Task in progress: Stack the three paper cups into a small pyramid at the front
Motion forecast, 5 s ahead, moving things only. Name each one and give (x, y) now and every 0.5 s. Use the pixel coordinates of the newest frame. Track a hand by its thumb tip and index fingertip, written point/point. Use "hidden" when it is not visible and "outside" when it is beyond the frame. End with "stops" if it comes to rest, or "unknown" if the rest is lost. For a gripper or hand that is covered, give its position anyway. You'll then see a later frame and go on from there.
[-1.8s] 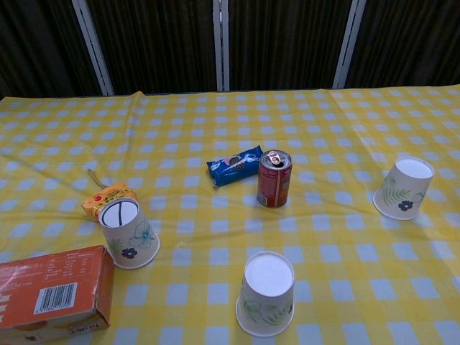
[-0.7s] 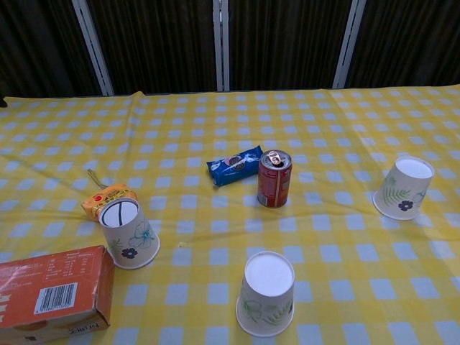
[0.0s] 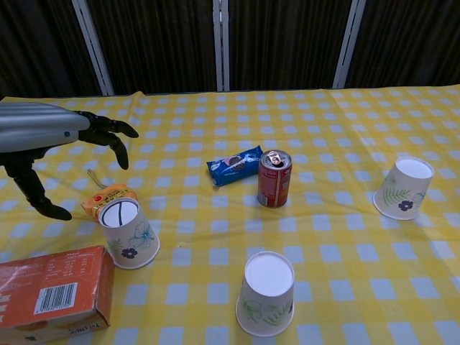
floral paper cup with black line on its base: (129, 234) (129, 234) (140, 222) (155, 221) (182, 270) (200, 292) (206, 294) stops
left robot hand: (70, 217)/(125, 167) (101, 241)/(150, 198) (113, 227)/(154, 188) (127, 226)/(164, 190) (151, 279)/(196, 238) (170, 299)/(214, 258) (167, 298)/(235, 228) outside outside outside outside
right robot hand: outside outside outside outside outside outside outside outside outside (446, 164)/(411, 118) (428, 180)/(393, 138)

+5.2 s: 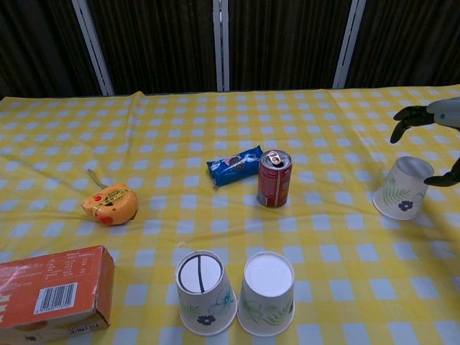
white paper cup with fern and flower print: (403, 189) (403, 189) (392, 176) (361, 140) (325, 154) (308, 194) (301, 221) (290, 233) (276, 234) (267, 244) (260, 251)
right robot hand: (425, 182)/(392, 142) (427, 188)/(397, 155) (411, 174)/(386, 148) (387, 139)/(357, 107) (365, 156)/(321, 113) (351, 197)/(302, 151) (341, 224)/(294, 180) (330, 236)/(285, 192) (313, 238)/(271, 194) (302, 249)/(260, 203) (295, 256)/(253, 209)

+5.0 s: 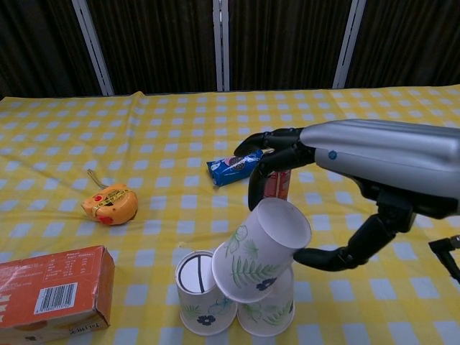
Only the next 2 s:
white paper cup with fern and flower print: (260, 251) (251, 249) stops
right robot hand: (295, 256)/(254, 210) (296, 257)/(244, 196) (314, 237)/(249, 158) (417, 163)/(356, 68) outside

